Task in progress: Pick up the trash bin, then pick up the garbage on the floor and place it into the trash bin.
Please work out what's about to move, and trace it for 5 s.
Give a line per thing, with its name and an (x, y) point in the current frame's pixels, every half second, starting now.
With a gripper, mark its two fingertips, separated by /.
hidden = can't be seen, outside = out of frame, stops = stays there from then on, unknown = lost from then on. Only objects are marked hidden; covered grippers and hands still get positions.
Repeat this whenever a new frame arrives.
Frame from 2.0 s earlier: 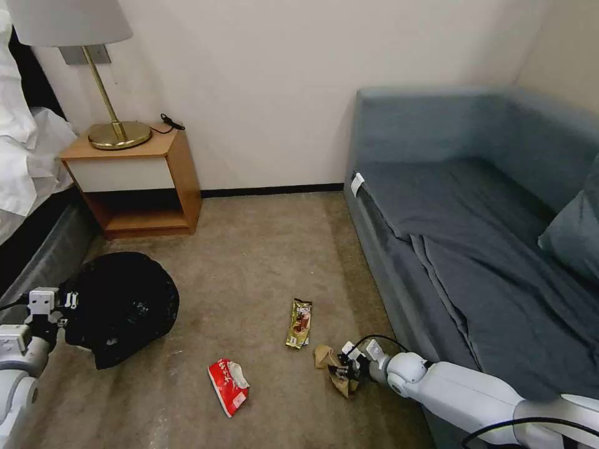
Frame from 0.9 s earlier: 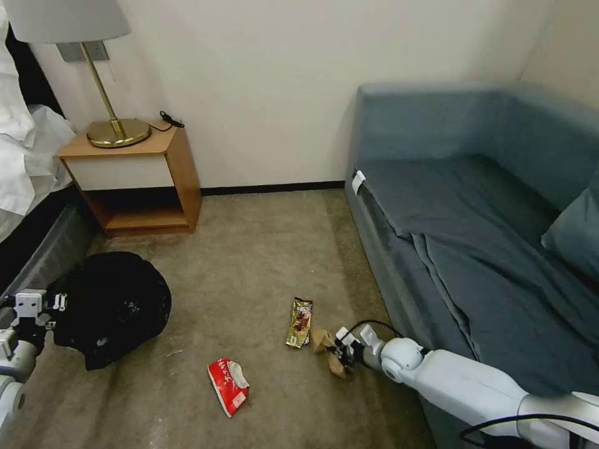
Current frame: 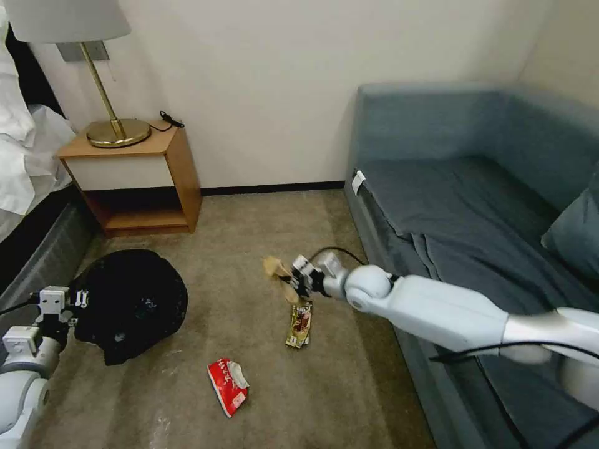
trash bin with black liner: (128, 305) (135, 303) (142, 301) (148, 299) (151, 299) (154, 298) (151, 298) (138, 300) (124, 301) (116, 300) (112, 300)
crumpled brown paper: (284, 280) (246, 280) (209, 280) (177, 281) (164, 286) (152, 290) (141, 295) (134, 301) (126, 307) (115, 306) (112, 305)
robot's left gripper: (83, 278)/(86, 278) (89, 280)/(92, 280) (108, 273)/(110, 273) (106, 272)/(109, 272) (105, 274)/(108, 274) (114, 273)/(117, 273) (111, 275)/(113, 275) (84, 276)/(87, 276) (72, 279)/(75, 279) (60, 278)/(63, 278) (55, 280)/(58, 280)
robot's right gripper: (284, 279)/(284, 279) (211, 254)/(211, 254) (151, 268)/(151, 268) (179, 278)/(179, 278) (157, 281)/(157, 281) (143, 279)/(138, 283) (152, 269)/(129, 288) (155, 265)/(121, 293) (204, 298)/(173, 323) (227, 343)/(198, 368) (238, 362)/(211, 386)

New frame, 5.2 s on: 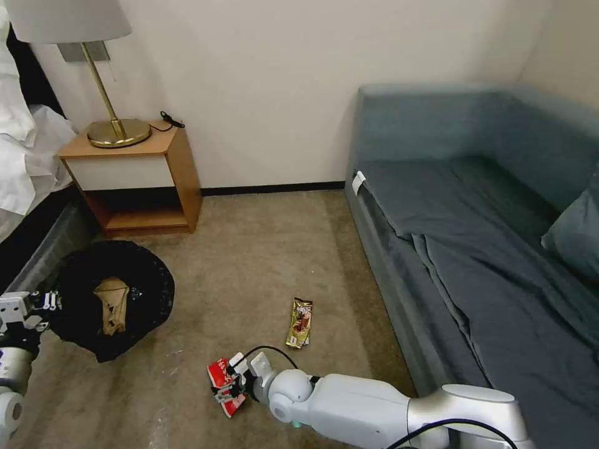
trash bin with black liner: (111, 299) (109, 300) (107, 301) (105, 306) (105, 304) (110, 303) (120, 307) (131, 306) (141, 302) (149, 300) (151, 303)
crumpled brown paper: (111, 305) (109, 306) (107, 307) (105, 311) (106, 309) (111, 309) (121, 312) (131, 311) (143, 307) (153, 306) (154, 311)
red and white wrapper: (228, 385) (228, 385) (228, 385) (228, 386) (226, 387) (228, 376) (224, 335) (212, 282) (170, 268) (141, 285) (157, 299)
robot's left gripper: (54, 277)/(57, 277) (43, 277)/(47, 277) (46, 279)/(50, 279) (45, 285)/(49, 284) (45, 282)/(48, 282) (48, 286)/(52, 285) (65, 285)/(68, 285) (83, 282)/(86, 282) (96, 279)/(99, 279) (105, 276)/(108, 276) (109, 279)/(111, 279)
robot's right gripper: (240, 365)/(213, 389) (244, 378)/(218, 404) (243, 377)/(219, 404) (245, 378)/(225, 403) (242, 383)/(230, 397) (236, 383)/(235, 384) (226, 339)/(226, 339) (229, 273)/(229, 273) (160, 267)/(160, 268) (129, 295)/(129, 295) (170, 291)/(158, 300)

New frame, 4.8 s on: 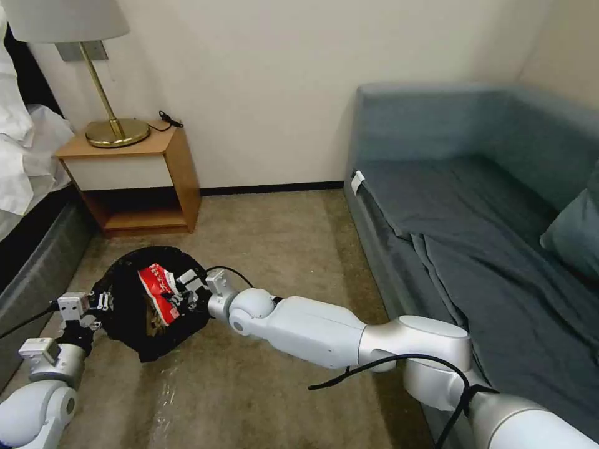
trash bin with black liner: (152, 302) (150, 305) (144, 309) (144, 310) (143, 312) (143, 311) (147, 311) stops
crumpled brown paper: (155, 310) (151, 312) (143, 315) (142, 316) (141, 318) (141, 318) (144, 317) stops
red and white wrapper: (161, 292) (152, 310) (146, 314) (145, 314) (144, 317) (144, 316) (147, 315) stops
gold snack wrapper: hidden (299, 324) (299, 324) (299, 324) (299, 324) (299, 324) (297, 322) (293, 320) (293, 321) (290, 314) (259, 290)
robot's left gripper: (108, 278)/(111, 278) (106, 281)/(109, 280) (97, 286)/(100, 285) (97, 286)/(100, 286) (96, 289)/(99, 289) (97, 288)/(100, 288) stops
robot's right gripper: (169, 292)/(164, 296) (163, 291)/(140, 308) (207, 265)/(176, 283) (276, 274)/(252, 290) (297, 306)/(273, 322) (306, 314)/(284, 330) (313, 318)/(291, 334) (308, 323)/(289, 338) (302, 330)/(294, 336) (296, 327)/(296, 327) (266, 305)/(266, 305)

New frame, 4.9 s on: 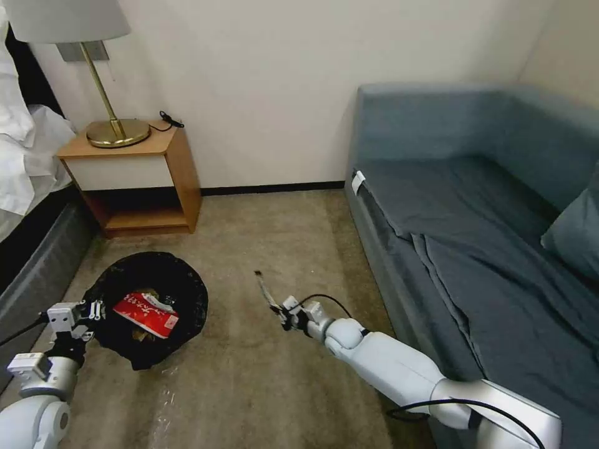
trash bin with black liner: (147, 309) (149, 303) (155, 300) (162, 300) (160, 302) (157, 303) (151, 297) (139, 297) (133, 302) (132, 310) (126, 317)
crumpled brown paper: (145, 315) (147, 311) (154, 308) (161, 308) (159, 310) (156, 311) (151, 307) (143, 313) hidden hidden hidden
red and white wrapper: (148, 313) (149, 308) (157, 305) (163, 305) (159, 307) (155, 308) (150, 302) (145, 308) (142, 314) (140, 318) (131, 319)
gold snack wrapper: (271, 297) (212, 264) (168, 254) (168, 278) (166, 286) (166, 292) (161, 288) (145, 296) (139, 305) (139, 311) (134, 311)
robot's left gripper: (99, 286)/(102, 286) (101, 279)/(104, 279) (110, 276)/(113, 276) (118, 277)/(121, 277) (115, 278)/(118, 278) (110, 282)/(113, 282) (103, 276)/(106, 276) (83, 280)/(86, 279) (75, 294)/(77, 292) (78, 301)/(80, 299) (77, 314)/(86, 303)
robot's right gripper: (276, 311)/(276, 311) (212, 279)/(212, 279) (169, 274)/(169, 274) (171, 292)/(171, 292) (183, 294)/(168, 306) (186, 278)/(152, 304) (225, 225)/(188, 240) (326, 214)/(296, 227) (325, 218)/(295, 229) (315, 228)/(285, 239) (310, 234)/(280, 244)

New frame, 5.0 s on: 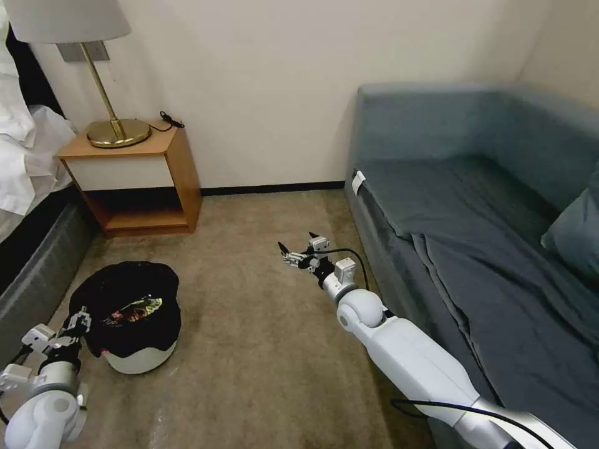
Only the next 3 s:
red and white wrapper: (131, 319) (124, 324) (120, 327) stops
gold snack wrapper: (134, 311) (126, 318) (122, 322) stops
robot's left gripper: (77, 314)/(86, 303) (37, 340)/(70, 314) outside/(31, 304) (39, 282)/(90, 276) (75, 257)/(120, 255) (83, 253)/(127, 252) unknown
robot's right gripper: (310, 234)/(280, 244) (311, 230)/(280, 238) (308, 225)/(276, 231) (316, 226)/(285, 227) (312, 227)/(282, 226) (311, 229)/(280, 229) unknown

